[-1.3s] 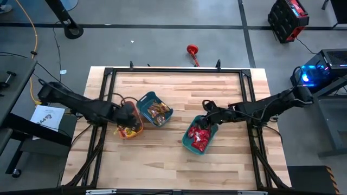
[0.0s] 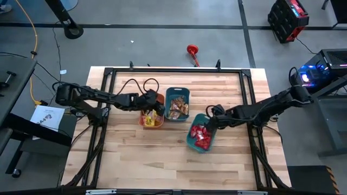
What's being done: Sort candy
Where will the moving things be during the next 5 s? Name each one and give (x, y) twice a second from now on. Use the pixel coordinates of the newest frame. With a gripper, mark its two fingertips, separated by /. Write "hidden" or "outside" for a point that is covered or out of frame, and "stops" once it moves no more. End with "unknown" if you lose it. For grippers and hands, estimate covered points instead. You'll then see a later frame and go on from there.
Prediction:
teal basket with red candy: (201, 133) (215, 118) stops
robot's left gripper: (163, 104)/(163, 104) (157, 85)/(157, 85) (148, 100)/(148, 100) (142, 101)/(142, 101) (142, 98)/(142, 98) (141, 98)/(141, 98) (139, 106)/(139, 106) (136, 103)/(136, 103) (136, 107)/(136, 107) stops
robot's right gripper: (209, 124)/(213, 122) (210, 101)/(215, 100) (204, 89)/(209, 87) (221, 105)/(221, 105) (210, 108)/(210, 108) (210, 109)/(210, 109) (210, 114)/(210, 114) (215, 113)/(215, 113) (219, 109)/(219, 109) stops

